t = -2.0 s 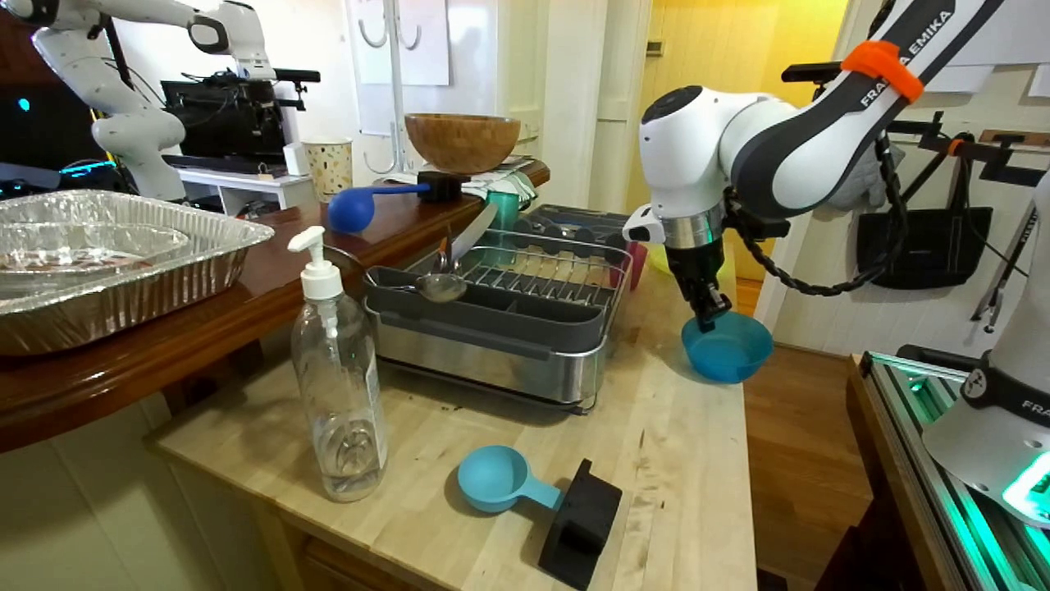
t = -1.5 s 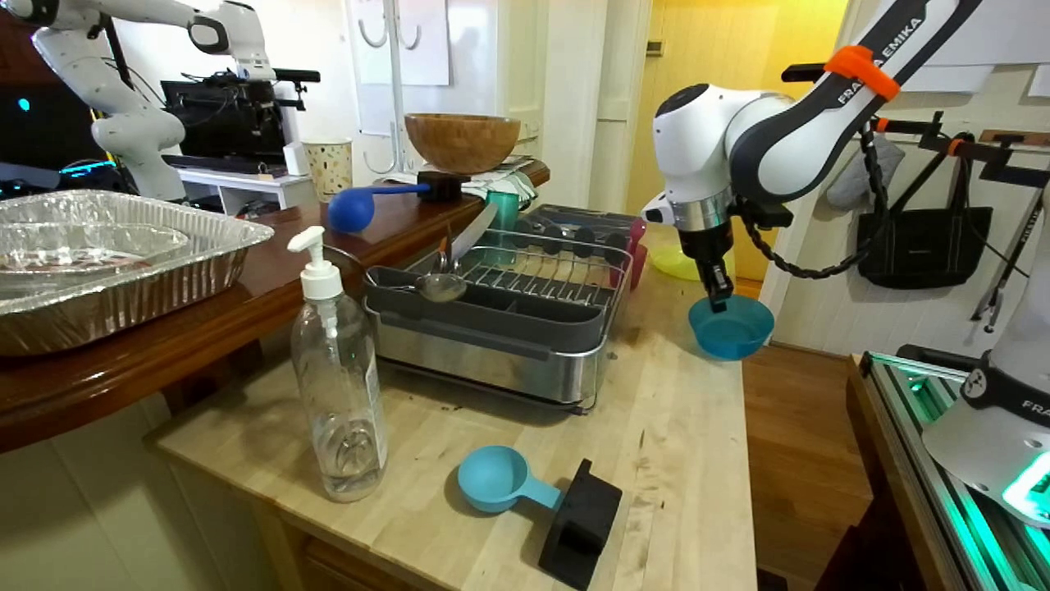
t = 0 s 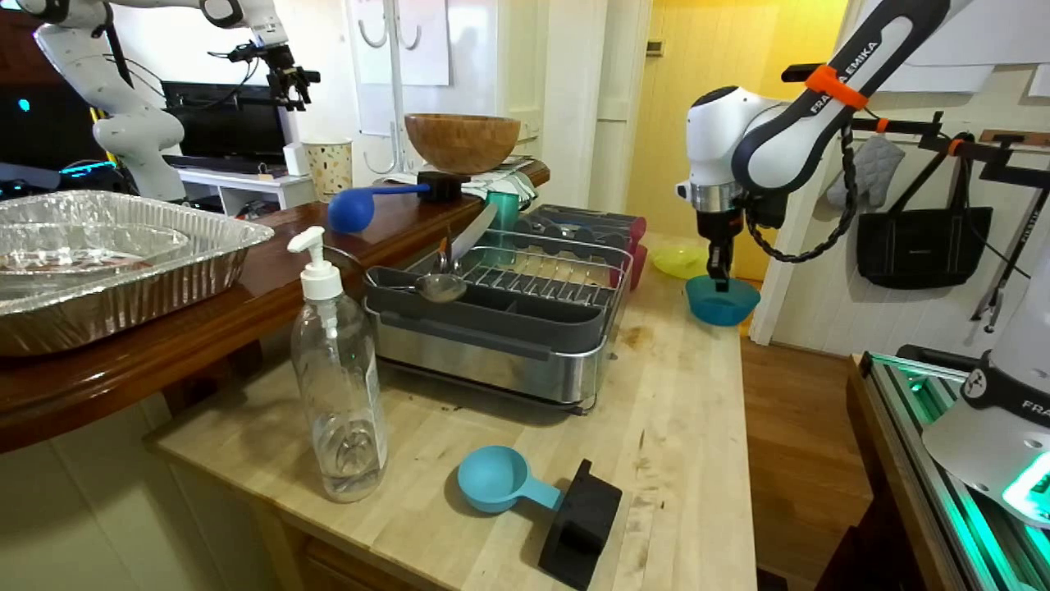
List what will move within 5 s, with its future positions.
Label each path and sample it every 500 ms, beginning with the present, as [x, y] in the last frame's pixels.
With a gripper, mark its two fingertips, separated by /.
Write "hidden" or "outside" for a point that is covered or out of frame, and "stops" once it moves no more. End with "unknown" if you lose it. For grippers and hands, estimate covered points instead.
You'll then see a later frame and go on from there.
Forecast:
gripper: [723, 289]/[722, 290] [720, 285]/[719, 286] [716, 280]/[710, 291] [708, 258]/[692, 280] [708, 229]/[687, 249] [715, 194]/[690, 211] [713, 196]/[689, 213] [707, 179]/[679, 193] [675, 179]/[646, 187] [649, 183]/[620, 191] [647, 182]/[619, 190]

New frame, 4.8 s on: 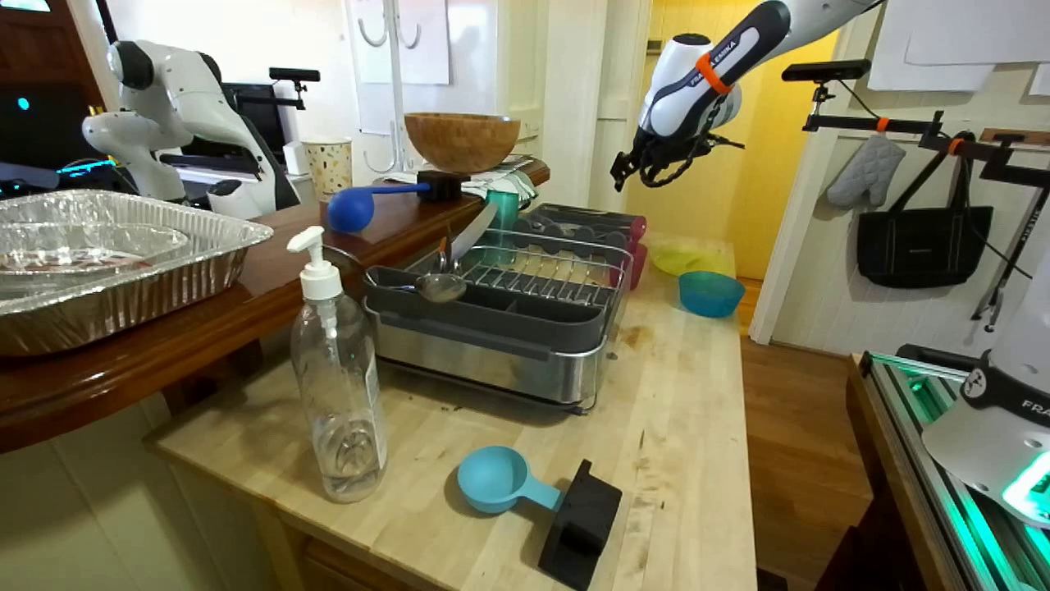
gripper: [647, 183]/[619, 191] [646, 177]/[617, 184] [640, 180]/[611, 189] [633, 185]/[605, 195] [622, 198]/[595, 203] [616, 200]/[590, 202] [615, 204]/[588, 205] [610, 213]/[584, 213] [603, 215]/[577, 215] [600, 218]/[574, 219] [595, 219]/[577, 220]

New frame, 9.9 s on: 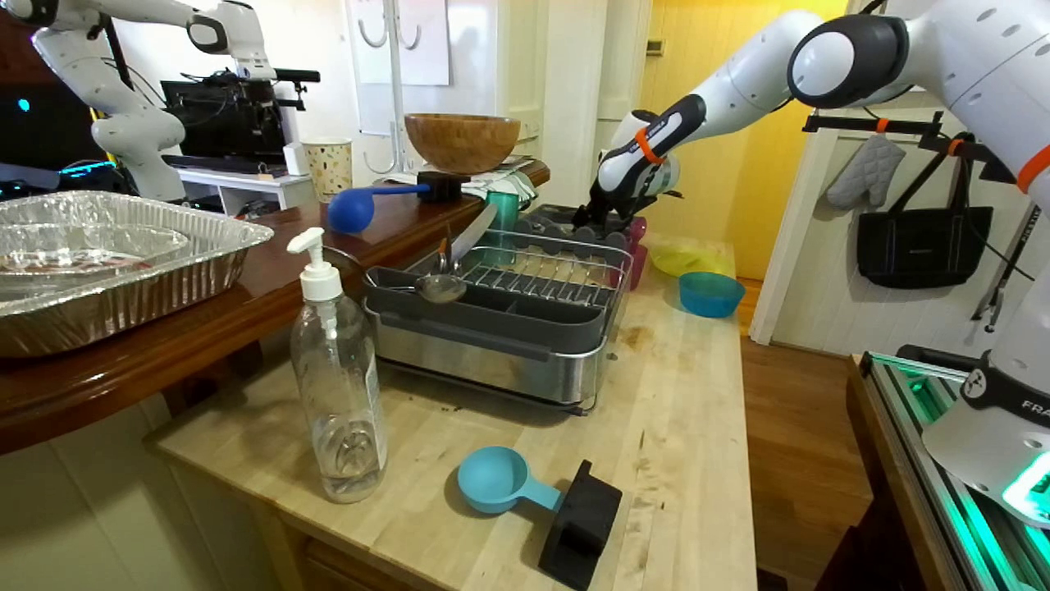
gripper: [595, 223]/[576, 234] [590, 225]/[580, 231] [590, 225]/[581, 230] [589, 224]/[583, 228] [589, 225]/[581, 230] [586, 225]/[582, 227] [587, 219]/[583, 221] stops

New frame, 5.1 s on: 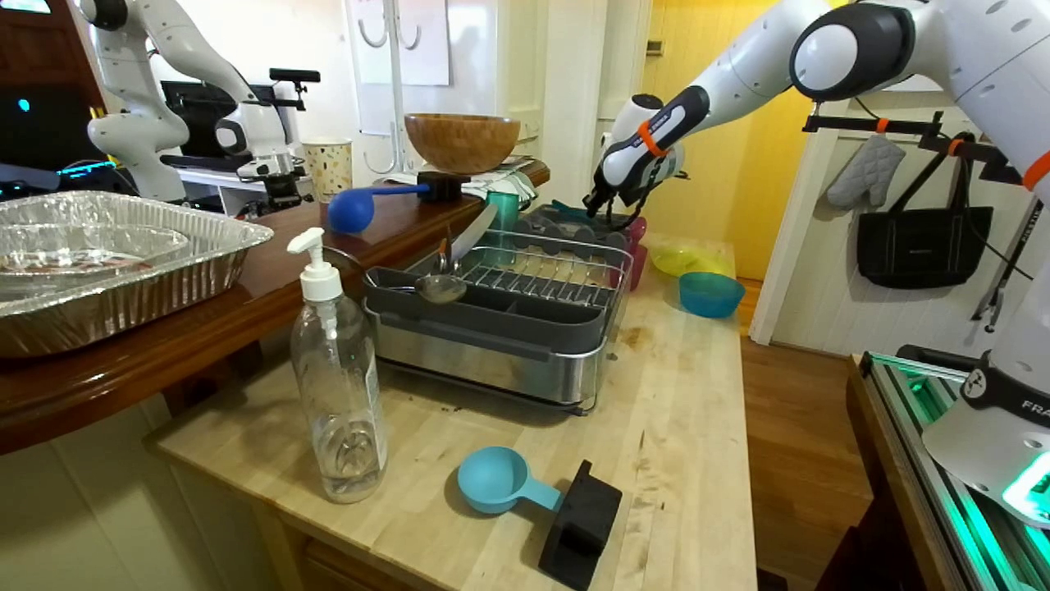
blue plastic knife: [574, 210] [585, 190] [597, 176] [614, 177] [620, 179] [619, 178] [625, 181] [639, 193] [646, 202] [646, 204] [648, 219]
gripper: [591, 215]/[590, 215] [599, 194]/[598, 194] [612, 178]/[612, 179] [635, 179]/[634, 179] [637, 180]/[637, 180] [635, 178]/[634, 178] [643, 182]/[642, 182] [657, 192]/[656, 192] [663, 204]/[663, 204] [664, 204]/[663, 204] [664, 219]/[663, 219]

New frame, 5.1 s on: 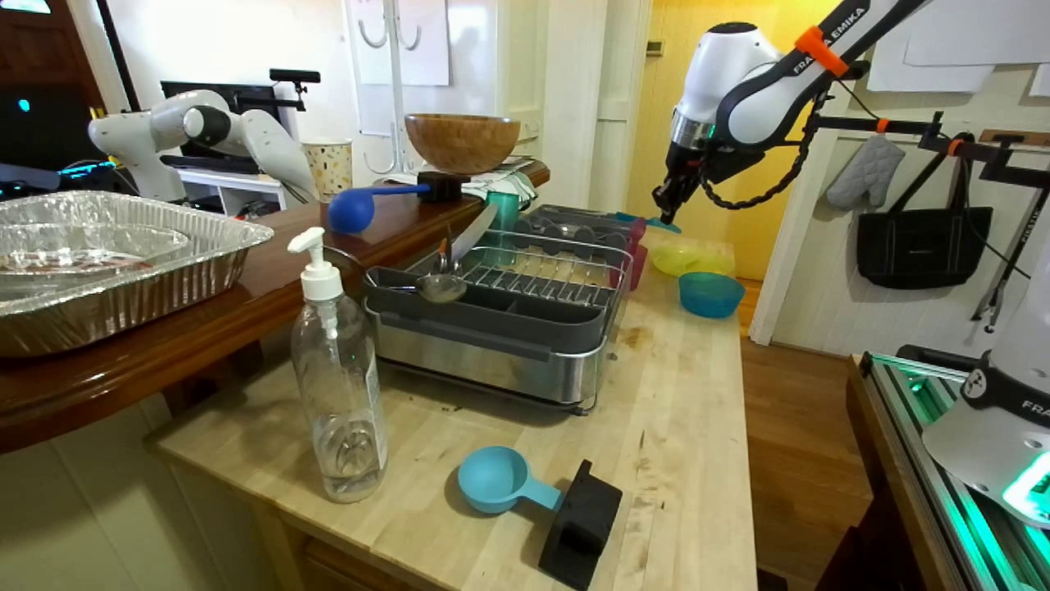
blue plastic knife: [648, 222] [666, 225] [675, 235] [686, 242] [697, 248] [708, 254] [711, 259] [713, 264] stops
wooden spoon: hidden hidden hidden hidden hidden hidden hidden hidden [356, 161] [368, 152] [380, 144]
gripper: [666, 221]/[665, 222] [685, 224]/[685, 225] [693, 235]/[692, 236] [713, 242]/[712, 242] [726, 244]/[725, 245] [730, 250]/[729, 250] [733, 255]/[732, 256] stops

